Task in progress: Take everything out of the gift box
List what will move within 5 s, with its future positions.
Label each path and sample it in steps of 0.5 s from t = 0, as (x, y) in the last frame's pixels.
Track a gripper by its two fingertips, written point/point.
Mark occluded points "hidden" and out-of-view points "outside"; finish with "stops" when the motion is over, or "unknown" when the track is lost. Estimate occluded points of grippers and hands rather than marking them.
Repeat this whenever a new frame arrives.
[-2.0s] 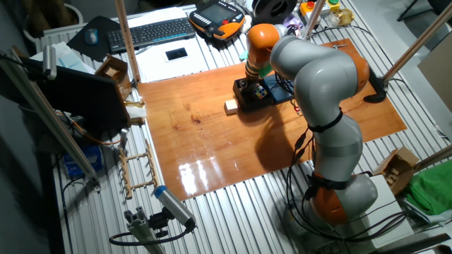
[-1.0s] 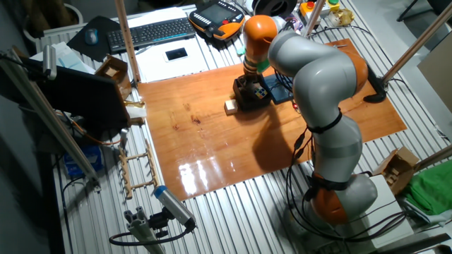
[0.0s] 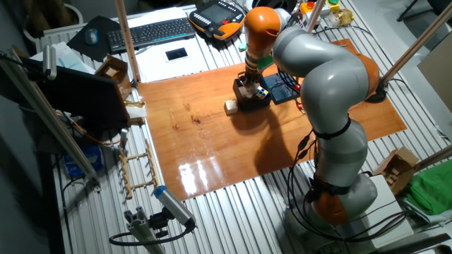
pale tape roll: (249, 91) (246, 93) (243, 96) (240, 98) (238, 99) (234, 102) (227, 107) (223, 108) (220, 109) stops
robot gripper: (247, 87)/(251, 93) (244, 90)/(249, 94) (240, 93)/(246, 96) (237, 96)/(244, 97) (235, 97)/(241, 98) (231, 101)/(238, 100) (224, 105)/(230, 105) (221, 107)/(227, 106) (217, 109)/(224, 108) (214, 110)/(221, 109) (214, 108)/(225, 106)

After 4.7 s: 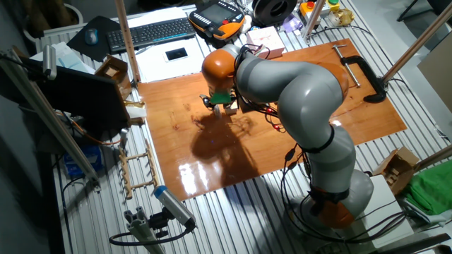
robot gripper: (213, 110)/(221, 109) (215, 107)/(228, 105) (221, 100)/(237, 98) (232, 93)/(248, 92) (239, 92)/(255, 91) (242, 93)/(258, 92) (245, 91)/(261, 92) (249, 91)/(264, 94) (251, 91)/(266, 95) stops

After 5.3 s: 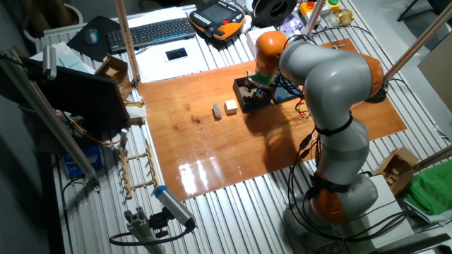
Rubik's cube: (260, 94) (259, 94) (258, 93) (257, 92) (257, 90) (254, 87) (249, 84) (240, 86) (229, 90) (225, 92) (224, 91)
robot gripper: (251, 94)/(266, 98) (251, 93)/(265, 98) (251, 93)/(264, 97) (251, 93)/(263, 97) (250, 90)/(262, 94) (247, 86)/(260, 91) (243, 83)/(256, 87) (234, 85)/(246, 89) (222, 89)/(235, 93) (219, 90)/(231, 95) (218, 90)/(231, 94)

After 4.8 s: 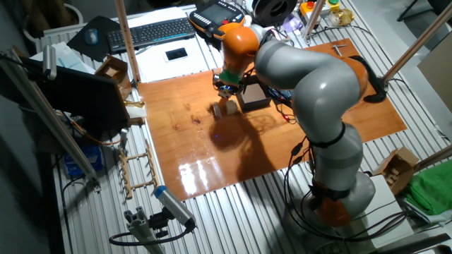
robot gripper: (219, 90)/(232, 94) (217, 90)/(229, 94) (214, 91)/(227, 95) (213, 91)/(226, 96) (213, 93)/(226, 97) (213, 93)/(227, 97) (212, 94)/(227, 98) (216, 93)/(231, 97) (222, 90)/(238, 94) (229, 88)/(244, 92) (234, 87)/(249, 91)

